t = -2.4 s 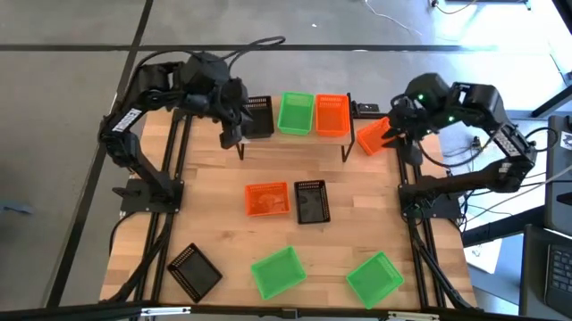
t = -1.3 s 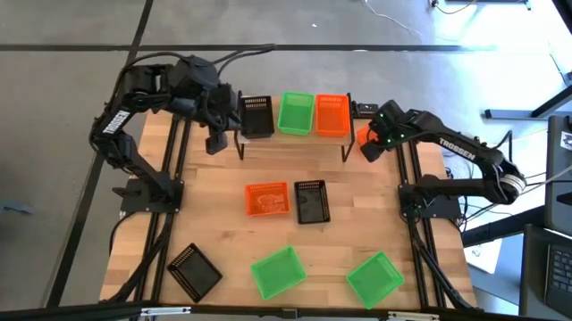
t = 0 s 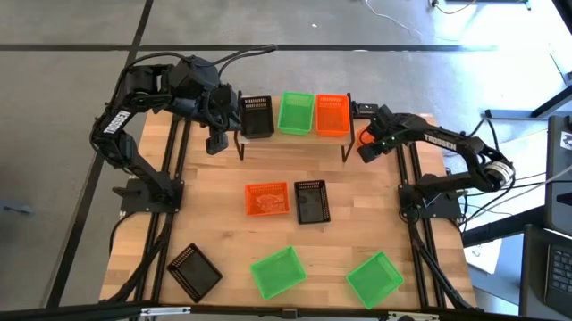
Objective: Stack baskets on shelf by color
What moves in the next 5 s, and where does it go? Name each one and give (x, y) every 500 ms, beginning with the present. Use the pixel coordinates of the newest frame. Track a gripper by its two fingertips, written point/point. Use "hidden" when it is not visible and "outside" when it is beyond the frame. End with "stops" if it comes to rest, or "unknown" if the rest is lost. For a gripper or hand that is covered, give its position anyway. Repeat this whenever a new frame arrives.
orange plastic basket: (376, 136) (376, 135) (380, 132) (393, 117) (370, 100) (338, 94) (337, 104) (335, 110) stops
robot's right gripper: (369, 154)/(374, 151) (369, 156)/(372, 154) (374, 155)/(374, 155) (386, 138)/(386, 138) (377, 118)/(377, 118) (345, 121)/(345, 121) (343, 127)/(343, 127) (342, 129)/(342, 127) (344, 129)/(345, 123) (335, 122)/(336, 117) (329, 122)/(329, 121)

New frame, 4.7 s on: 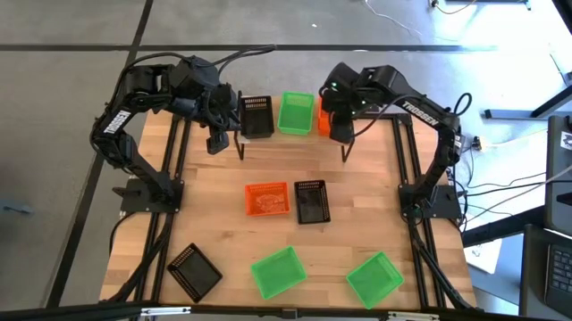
green plastic basket: (374, 280) (374, 280) (374, 280) (374, 280) (374, 280) (374, 280) (374, 280) (374, 280) (374, 280) (370, 278) (368, 264)
robot's left gripper: (240, 124)/(241, 128) (240, 124)/(240, 129) (239, 125)/(239, 130) (240, 138)/(241, 142) (235, 151)/(235, 156) (231, 156)/(230, 160) stops
robot's right gripper: (332, 125)/(333, 120) (329, 121)/(329, 121) (332, 120)/(332, 120) (328, 144)/(328, 144) (360, 189)/(360, 189) (384, 237)/(384, 237) (375, 250)/(374, 246) (372, 258)/(370, 253) (374, 260)/(371, 255) (368, 262)/(366, 258) (368, 253)/(368, 253)

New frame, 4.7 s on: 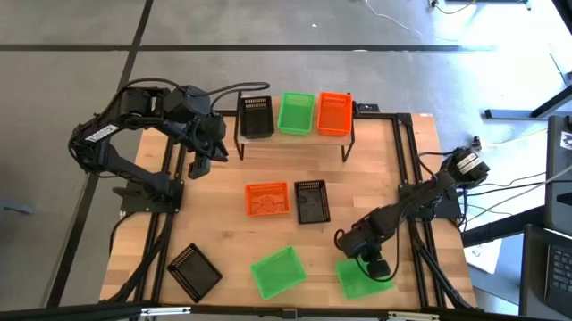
green plastic basket: (364, 276) (370, 256) (343, 204) (333, 129) (316, 109) (302, 81) (313, 74) (300, 90) (294, 100) (294, 107) (294, 108)
robot's left gripper: (229, 156)/(228, 160) (229, 156)/(228, 160) (229, 159)/(227, 164) (232, 155)/(231, 159) (234, 143)/(234, 148) (236, 126)/(237, 131) (239, 111)/(239, 117) (239, 112)/(239, 117) (239, 112)/(239, 118) stops
robot's right gripper: (366, 261)/(366, 261) (375, 236)/(375, 236) (347, 183)/(347, 183) (333, 109)/(333, 109) (311, 88)/(311, 88) (320, 73)/(320, 73) (326, 86)/(326, 86) (310, 105)/(310, 105) (309, 115)/(309, 115) stops

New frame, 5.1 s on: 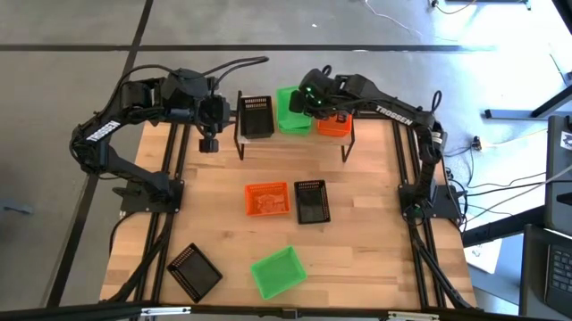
robot's left gripper: (236, 115)/(235, 121) (236, 115)/(235, 121) (234, 115)/(234, 121) (232, 109)/(232, 114) (231, 108)/(232, 113) (231, 108)/(232, 113) (225, 110)/(226, 115) (227, 127)/(228, 132) (247, 153)/(247, 157) (228, 184)/(228, 188) (204, 222)/(202, 226)
robot's right gripper: (306, 112)/(310, 113) (305, 111)/(310, 112) (295, 100)/(299, 100) (280, 115)/(281, 115) (284, 116)/(284, 116) (284, 115)/(284, 115) (279, 112)/(279, 112) (316, 127)/(316, 127) (334, 132)/(334, 132) (359, 138)/(359, 138) (354, 141)/(354, 141)

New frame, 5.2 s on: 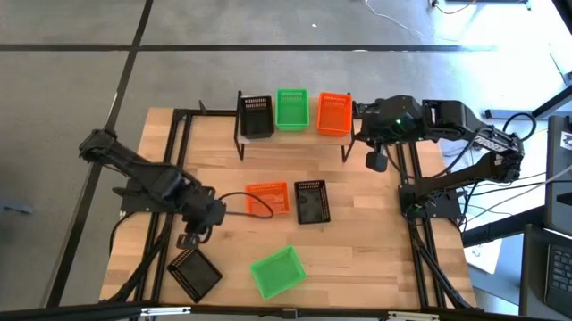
black plastic basket: (195, 272) (195, 272) (195, 272) (195, 272) (195, 272) (195, 272) (203, 269) (221, 261) (240, 218) (246, 143) (245, 100)
robot's left gripper: (209, 228)/(207, 233) (208, 236)/(207, 240) (208, 245)/(207, 250) (205, 249)/(203, 253) (204, 251)/(201, 255) (202, 249)/(199, 253) (205, 248)/(204, 251) (208, 256)/(208, 256) (231, 226)/(231, 226) (235, 150)/(235, 150) (233, 116)/(233, 116)
robot's right gripper: (353, 139)/(353, 139) (351, 136)/(351, 136) (350, 138)/(350, 138) (350, 138)/(350, 138) (350, 138)/(350, 138) (350, 139)/(350, 139) (350, 139)/(350, 139) (350, 139)/(350, 139) (349, 139)/(349, 139) (347, 137)/(347, 137) (348, 116)/(348, 116)

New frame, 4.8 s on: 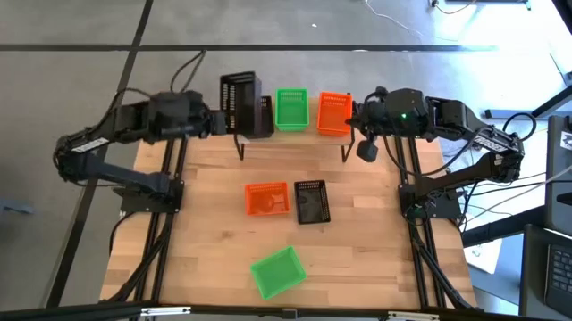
black plastic basket: (241, 103) (249, 97) (253, 99) (254, 105) (255, 109) (256, 113) stops
robot's left gripper: (231, 121)/(231, 121) (240, 114)/(240, 114) (242, 115)/(242, 115) (243, 120)/(243, 120) (243, 123)/(243, 123) (242, 124)/(244, 124) (235, 115)/(238, 115) (235, 127)/(238, 129) (233, 143)/(235, 146) (233, 148)/(235, 151) (231, 149)/(232, 152)
robot's right gripper: (346, 123)/(346, 123) (348, 116)/(348, 116) (348, 116)/(348, 116) (348, 116)/(348, 116) (348, 116)/(348, 116) (348, 116)/(348, 116) (346, 120)/(346, 120) (342, 171)/(342, 171) (326, 188)/(326, 184) (292, 210)/(288, 204) (278, 218)/(275, 212)

